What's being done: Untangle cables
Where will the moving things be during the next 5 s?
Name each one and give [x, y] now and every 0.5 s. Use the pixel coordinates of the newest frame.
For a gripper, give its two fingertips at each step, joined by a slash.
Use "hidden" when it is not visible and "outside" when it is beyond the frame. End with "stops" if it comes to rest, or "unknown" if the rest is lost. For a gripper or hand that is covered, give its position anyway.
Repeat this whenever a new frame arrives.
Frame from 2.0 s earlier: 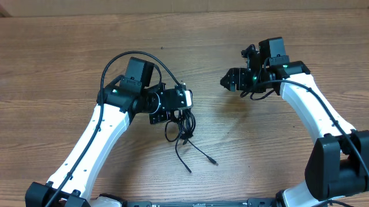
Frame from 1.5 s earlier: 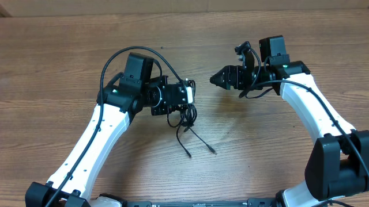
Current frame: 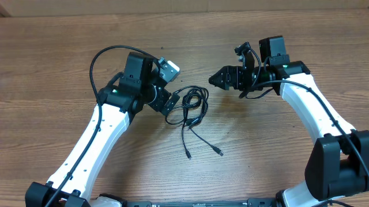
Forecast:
tangled black cable bundle: [192, 109] [192, 109] [192, 109] [192, 109] [192, 109] [192, 109] [192, 109] [192, 109] [193, 109] [193, 100] [190, 104]
robot's left gripper: [154, 80]/[176, 98] [154, 91]/[179, 98] [171, 103]/[185, 102] [170, 104]/[184, 102] [174, 100]/[187, 98] [175, 98]/[187, 97] [181, 101]/[192, 99] [183, 100]/[190, 99] [186, 101]/[187, 101] [186, 88]/[186, 88] [172, 99]/[172, 99]

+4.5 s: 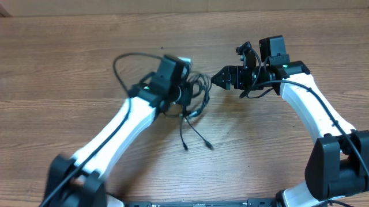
tangled black cable bundle: [193, 100] [190, 104] [188, 108] [186, 111] [190, 107] [194, 103] [193, 97] [187, 91] [182, 85] stops
robot's left gripper: [186, 88]/[186, 88] [172, 99]/[172, 99] [170, 104]/[170, 104] [176, 104]/[176, 104] [178, 102]/[178, 102] [184, 96]/[184, 96] [184, 93]/[184, 93] [167, 81]/[168, 81] [167, 80]/[167, 80] [171, 81]/[171, 81] [176, 79]/[176, 79]
robot's right gripper: [213, 81]/[230, 81] [211, 84]/[226, 79] [209, 89]/[216, 74] [210, 94]/[217, 77] [211, 95]/[216, 81] [208, 98]/[213, 86] [198, 102]/[204, 89] [199, 93]/[207, 83] [193, 91]/[198, 82] [192, 89]/[197, 81] [195, 85]/[197, 82]

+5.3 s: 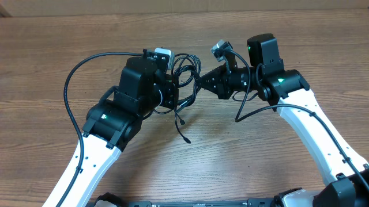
tangled black cable bundle: [185, 84] [191, 82] [214, 85] [228, 86] stops
robot's left gripper: [176, 79]/[177, 79] [180, 83]/[181, 83] [180, 84]/[180, 84] [177, 90]/[177, 90] [178, 90]/[178, 90] stops
robot's right gripper: [198, 83]/[198, 83] [210, 77]/[210, 77] [235, 68]/[235, 68] [244, 71]/[261, 75] [238, 82]/[253, 90] [240, 84]/[250, 92] [245, 88]/[253, 95] [246, 88]/[252, 94] [246, 94]/[249, 96] [248, 97]/[248, 97] [248, 84]/[248, 84]

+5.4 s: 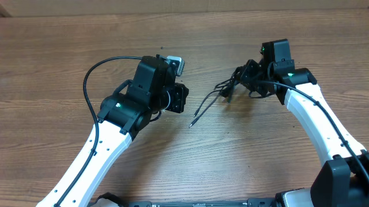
tangled black cable bundle: [229, 87] [229, 90] [231, 93] [231, 93] [231, 93] [231, 92] [231, 92] [226, 91] [225, 92] [229, 95] [229, 95]
robot's left gripper: [181, 90]/[187, 91] [182, 91]/[188, 92] [178, 90]/[190, 92] [174, 89]/[195, 93] [173, 89]/[195, 92] [173, 89]/[195, 93] [173, 89]/[195, 93] [172, 89]/[194, 93] [172, 89]/[194, 92] [171, 91]/[196, 94] [171, 91]/[197, 94]
robot's right gripper: [239, 78]/[239, 78] [234, 79]/[235, 79] [254, 82]/[257, 84] [247, 89]/[259, 94] [247, 92]/[256, 96] [247, 94]/[253, 96] [249, 96]/[249, 96] [238, 81]/[238, 81] [230, 68]/[230, 68] [242, 77]/[254, 80] [238, 92]/[254, 95]

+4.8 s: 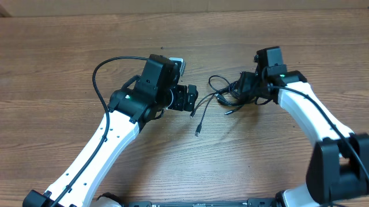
tangled black cable bundle: [229, 95] [229, 95] [229, 95] [229, 95] [227, 95] [227, 78] [221, 78] [214, 79] [211, 81] [200, 90] [199, 90]
robot's left gripper: [171, 91]/[196, 94] [171, 91]/[197, 94] [171, 91]/[197, 94] [170, 91]/[197, 94] [170, 92]/[197, 95] [170, 91]/[197, 95] [172, 88]/[200, 91] [177, 82]/[204, 84] [179, 76]/[207, 78] [191, 78]/[195, 78] [193, 77]/[197, 77]
robot's right gripper: [239, 86]/[255, 89] [242, 93]/[254, 95] [242, 94]/[253, 96] [247, 97]/[250, 97] [245, 99]/[245, 99] [237, 71]/[237, 71] [227, 69]/[227, 69] [219, 69]/[219, 69] [215, 73]/[215, 73] [214, 74]/[214, 74] [223, 76]/[223, 76]

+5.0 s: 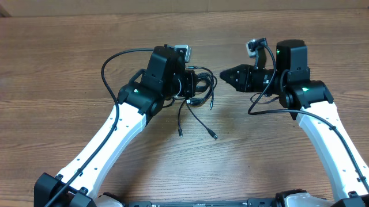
tangled black cable bundle: [199, 90] [199, 90] [199, 90] [199, 90] [199, 90] [199, 90] [199, 90] [199, 90] [197, 89] [196, 89] [189, 66]
robot's left gripper: [193, 77]/[197, 77] [174, 80]/[196, 80] [173, 82]/[196, 84] [173, 89]/[193, 90] [174, 89]/[194, 90] [175, 89]/[195, 91] [178, 92]/[197, 94] [183, 93]/[193, 93] [186, 94]/[187, 94] [186, 94]/[186, 94] [178, 69]/[178, 69]
robot's right gripper: [223, 76]/[223, 76] [230, 81]/[241, 83] [230, 81]/[242, 84] [230, 81]/[242, 84] [230, 81]/[242, 84] [230, 81]/[242, 84] [230, 81]/[242, 84] [230, 81]/[242, 84] [230, 81]/[242, 84] [227, 85]/[246, 89] [216, 86]/[234, 91]

